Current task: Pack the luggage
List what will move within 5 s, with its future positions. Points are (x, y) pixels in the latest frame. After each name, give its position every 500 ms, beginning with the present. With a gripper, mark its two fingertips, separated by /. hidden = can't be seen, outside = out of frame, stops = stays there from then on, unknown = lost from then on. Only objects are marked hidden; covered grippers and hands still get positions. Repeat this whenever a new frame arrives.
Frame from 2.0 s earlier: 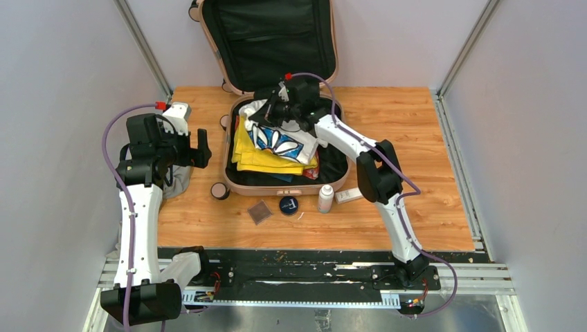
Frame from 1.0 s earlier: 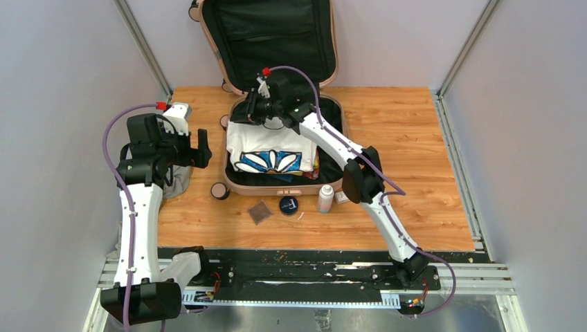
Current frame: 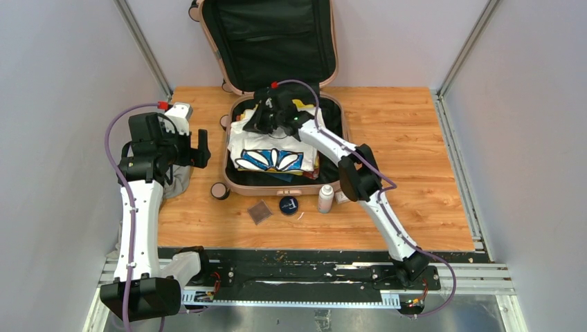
white, pink and teal bottle: (326, 199) (326, 199) (326, 199) (326, 199) (326, 199) (326, 199) (326, 199) (332, 211) (343, 233) (356, 239) (357, 239)
robot's left gripper: (183, 148)/(210, 154) (182, 149)/(210, 154) (182, 148)/(210, 154) (182, 148)/(210, 154) (182, 150)/(210, 155) (183, 152)/(210, 157) (181, 154)/(210, 159) (179, 158)/(208, 163) (179, 159)/(208, 164) stops
robot's right gripper: (245, 128)/(247, 129) (236, 139)/(237, 140) (237, 138)/(239, 139) (282, 117)/(284, 119) (280, 120)/(288, 126) (310, 147)/(332, 143) (321, 202)/(342, 192) (322, 192)/(330, 188) (345, 127)/(345, 127) (340, 180)/(360, 178) (344, 228)/(369, 224)

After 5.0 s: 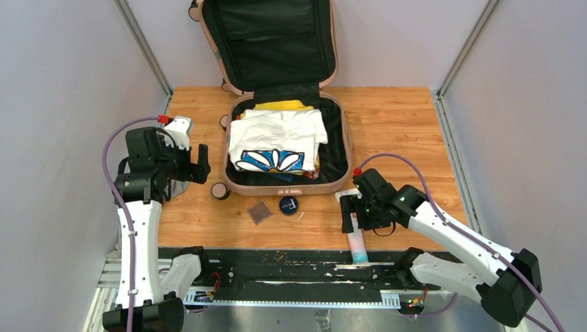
white, pink and teal bottle: (357, 239) (357, 239) (344, 179) (331, 135) stops
long white box: (359, 192) (359, 192) (359, 192) (359, 192) (359, 192) (359, 192) (359, 192) (352, 185) (350, 180) (349, 179) (357, 180)
robot's right gripper: (344, 230)/(369, 226) (349, 245)/(363, 244) (339, 188)/(352, 187) (324, 138)/(335, 138) (321, 135)/(336, 134) (336, 119)/(363, 122) (360, 192)/(384, 202) (350, 187)/(370, 200) (354, 176)/(370, 189) (348, 172)/(362, 182) (374, 176)/(384, 185)

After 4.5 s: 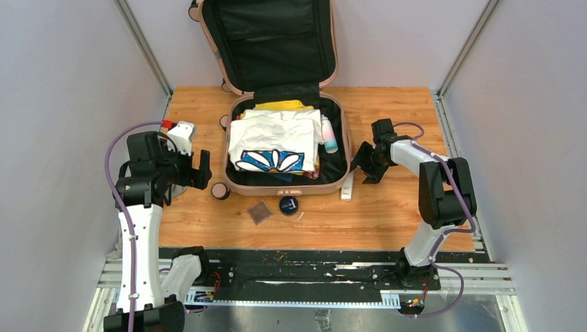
long white box: (349, 179) (357, 180) (360, 180) (361, 179) (371, 175) (347, 115) (333, 126) (323, 136) (321, 137) hidden (322, 137)
robot's right gripper: (348, 172)/(362, 182) (374, 176)/(385, 185) (370, 165)/(388, 177) (354, 175)/(371, 184) (367, 180)/(368, 181) (353, 103)/(355, 104) (329, 132)/(332, 132) (317, 134)/(326, 134) (314, 126)/(332, 128) (304, 183)/(328, 176) (284, 226)/(306, 211)

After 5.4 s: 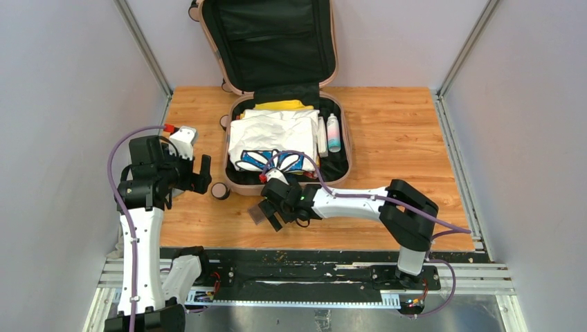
robot's right gripper: (277, 219)/(298, 204) (273, 209)/(294, 196) (278, 215)/(293, 204) (289, 153)/(307, 146) (323, 143)/(340, 142) (318, 143)/(341, 143) (291, 175)/(317, 165) (256, 234)/(273, 213) (254, 224)/(272, 205) (252, 222)/(270, 204) (253, 218)/(267, 205)

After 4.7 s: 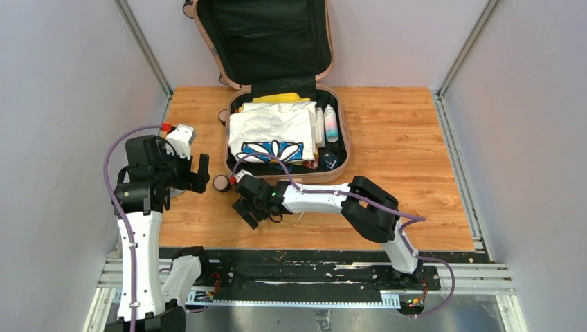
pink hard-shell suitcase: (273, 94) (273, 94) (273, 94) (273, 94) (273, 94) (273, 94) (273, 94) (273, 94) (278, 115) (280, 124) (281, 127)
robot's left gripper: (181, 168)/(210, 176) (181, 168)/(209, 176) (181, 168)/(209, 176) (180, 168)/(209, 176) (183, 169)/(210, 177) (188, 173)/(214, 179) (196, 175)/(219, 182) (201, 175)/(223, 179) (198, 169)/(222, 169) (179, 176)/(205, 176) (152, 167)/(181, 165)
robot's right gripper: (251, 221)/(268, 204) (256, 217)/(270, 204) (274, 160)/(293, 152) (324, 152)/(343, 151) (320, 145)/(345, 145) (325, 58)/(349, 59) (319, 50)/(338, 48) (326, 39)/(330, 38) (337, 70)/(337, 70) (345, 104)/(347, 104) (355, 101)/(363, 102)

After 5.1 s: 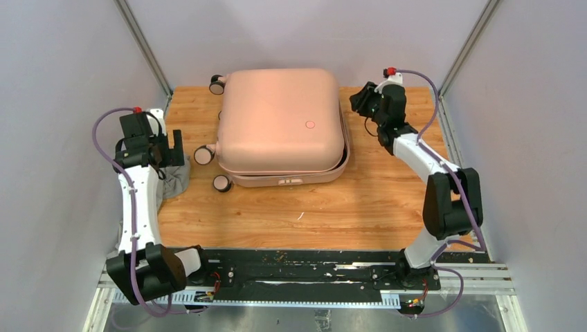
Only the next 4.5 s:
pink hard-shell suitcase: (281, 127) (281, 127) (282, 128) (293, 137) (298, 143) (298, 146) (297, 148) (292, 140) (287, 130) (284, 131)
robot's left gripper: (148, 161)/(178, 159) (168, 148)/(198, 151) (206, 167)/(230, 182) (209, 155)/(232, 170) (205, 144)/(229, 158) (186, 148)/(214, 156) (198, 170)/(223, 177) (207, 152)/(231, 157) (201, 125)/(225, 127) (186, 149)/(210, 147)
robot's right gripper: (352, 97)/(360, 99) (340, 112)/(346, 115) (342, 113)/(343, 113) (356, 134)/(356, 134) (349, 169)/(350, 169) (372, 160)/(381, 167) (381, 137)/(385, 141) (364, 152)/(366, 154) (334, 169)/(338, 170) (347, 171)/(355, 174)

